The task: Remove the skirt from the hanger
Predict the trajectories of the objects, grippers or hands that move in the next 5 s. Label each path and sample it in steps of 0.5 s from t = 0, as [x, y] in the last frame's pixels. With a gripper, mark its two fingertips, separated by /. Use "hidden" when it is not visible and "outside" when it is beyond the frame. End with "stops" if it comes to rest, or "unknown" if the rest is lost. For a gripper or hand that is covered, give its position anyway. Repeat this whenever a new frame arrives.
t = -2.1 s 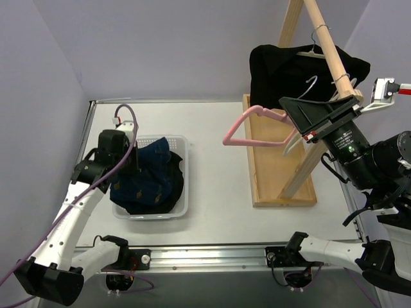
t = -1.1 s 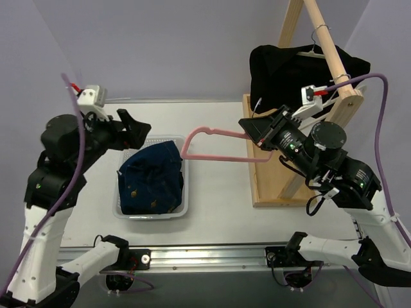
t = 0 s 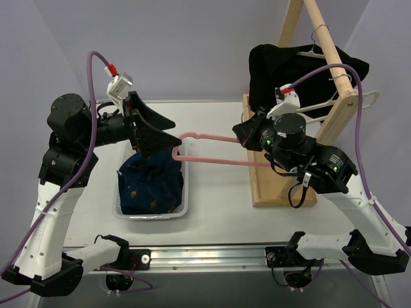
pink hanger: [230, 147] [229, 145] [236, 122] [262, 97] [296, 98] [318, 107] [320, 105] [322, 100] [325, 103] stops
black skirt: [302, 77] [302, 77] [302, 77] [302, 77] [302, 77] [302, 77] [302, 77] [302, 77] [302, 78] [298, 80] [287, 80]
cream hanger: [325, 112] [328, 111] [320, 113] [329, 112] [333, 116] [330, 119] [325, 116] stops
robot's left gripper: [175, 125]/[182, 141] [184, 143]/[184, 144] [197, 118]/[197, 119] [216, 93]/[216, 94] [259, 84]/[259, 85] [259, 87]/[260, 100] [214, 40]/[217, 55] [242, 54]/[252, 67] [261, 60]/[273, 75] [275, 81]/[277, 84] [276, 63]/[282, 80]
robot's right gripper: [234, 127]/[234, 127] [228, 122]/[228, 122] [242, 107]/[260, 114] [288, 84]/[288, 84] [305, 75]/[305, 75] [301, 80]/[301, 80] [280, 81]/[280, 81] [262, 83]/[262, 83] [262, 86]/[262, 86] [269, 86]/[269, 86] [279, 90]/[279, 90]

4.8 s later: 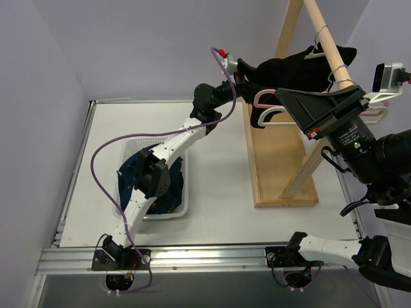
black skirt: [293, 81] [287, 84] [292, 82] [291, 81] [279, 87] [250, 106] [216, 121] [194, 134] [186, 139] [183, 138] [182, 138]
cream hanger: [308, 64] [305, 67] [307, 66] [303, 63] [293, 68] [269, 87] [235, 104] [214, 117] [207, 122] stops
robot's left gripper: [275, 73]/[280, 88] [280, 61]/[281, 62] [276, 58]/[277, 59] [269, 51]/[269, 51] [258, 57]/[259, 58] [245, 77]/[246, 77] [204, 94]/[205, 95] [183, 108]/[183, 109] [180, 114]/[181, 115] stops
robot's right gripper: [276, 89]/[276, 89] [281, 89]/[281, 89] [281, 87]/[281, 87] [289, 84]/[289, 84] [288, 85]/[288, 85] [261, 95]/[263, 96] [226, 102]/[233, 103] [226, 94]/[229, 95] [217, 97]/[221, 97] [214, 104]/[219, 105] [209, 107]/[209, 107]

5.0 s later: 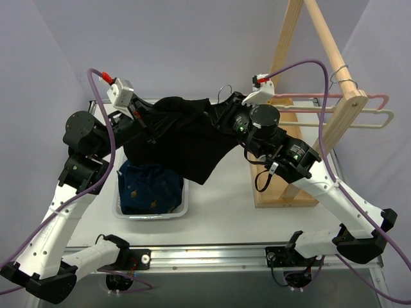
black skirt: [182, 138] [189, 147] [199, 151] [201, 153] [202, 153] [206, 152] [213, 150] [218, 155] [216, 160] [211, 161] [216, 164]
cream hanger: [204, 121] [207, 127] [212, 132] [212, 133] [212, 133] [214, 134] [218, 135] [220, 141] [217, 147] [213, 147] [217, 149]
robot's left gripper: [180, 112]/[181, 113] [162, 110]/[179, 126] [155, 113]/[174, 133] [173, 117]/[191, 141] [175, 121]/[195, 146] [175, 121]/[178, 124] [168, 110]/[168, 110] [160, 107]/[160, 107] [163, 109]/[163, 109] [170, 98]/[170, 98] [174, 113]/[174, 113]
robot's right gripper: [208, 107]/[210, 107] [212, 111]/[212, 111] [217, 116]/[217, 116] [218, 117]/[218, 117] [216, 118]/[216, 118] [216, 118]/[216, 118] [226, 120]/[226, 120] [221, 127]/[221, 127] [220, 131]/[220, 131] [205, 133]/[205, 133] [216, 134]/[216, 134]

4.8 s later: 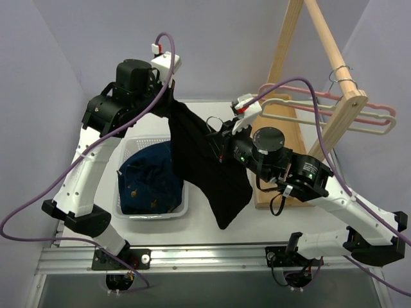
black skirt: [209, 162] [227, 166] [216, 166] [214, 163] [201, 163] [171, 145] [157, 128] [155, 161] [159, 167] stops
cream hanger: [211, 148] [227, 150] [224, 132] [215, 120] [207, 91] [223, 51] [254, 64] [235, 68] [228, 88] [225, 112] [230, 147]
robot's left gripper: [173, 105]/[173, 105] [173, 114]/[173, 114] [174, 130]/[174, 130] [176, 131]/[176, 131] [179, 129]/[179, 129] [167, 98]/[167, 98] [135, 81]/[135, 81] [154, 132]/[154, 132] [154, 167]/[157, 167] [129, 157]/[150, 151] [138, 109]/[161, 115]
robot's right gripper: [206, 135]/[206, 135] [226, 133]/[226, 133] [240, 127]/[240, 127] [223, 115]/[223, 115] [226, 84]/[226, 84] [241, 57]/[241, 57] [278, 75]/[278, 75] [255, 76]/[255, 76] [256, 86]/[256, 86] [243, 105]/[243, 105] [239, 141]/[239, 141]

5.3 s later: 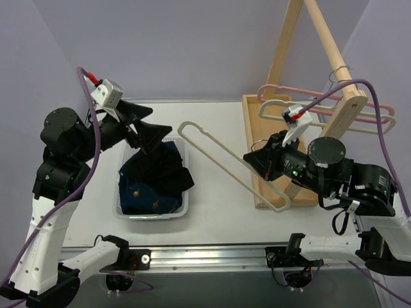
cream hanger: [236, 165] [246, 184] [234, 184] [221, 170] [210, 147] [226, 109] [268, 95] [287, 86] [295, 84] [315, 87] [328, 94]
robot's left gripper: [152, 111]/[171, 127] [180, 142]/[177, 167] [187, 147]/[183, 166] [191, 159]/[191, 160] [183, 141]/[183, 142] [199, 95]/[199, 95] [228, 76]/[228, 76] [254, 77]/[254, 78] [256, 76]/[256, 77] [266, 75]/[265, 76] [281, 85]/[281, 86]
robot's right gripper: [245, 155]/[245, 155] [256, 175]/[256, 175] [241, 175]/[241, 175] [235, 174]/[247, 164] [298, 145]/[300, 139] [262, 155]/[262, 155] [269, 171]/[269, 171] [283, 172]/[283, 172] [283, 174]/[283, 174] [287, 177]/[287, 177] [294, 181]/[294, 181]

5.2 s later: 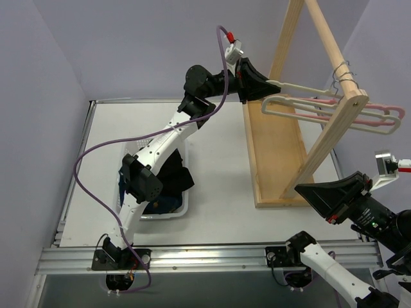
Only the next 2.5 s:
cream hanger: [330, 99] [330, 92] [323, 92] [325, 94] [325, 93] [329, 92]
robot's left gripper: [281, 88]/[281, 89] [279, 93]/[280, 99] [255, 73]/[261, 85] [173, 60]/[187, 60] [144, 86]/[157, 86] [155, 128]/[164, 124]
robot's right gripper: [296, 185]/[296, 185] [293, 184]/[293, 184] [290, 183]/[290, 183] [279, 179]/[286, 176] [264, 166]/[283, 165] [263, 158]/[286, 161]

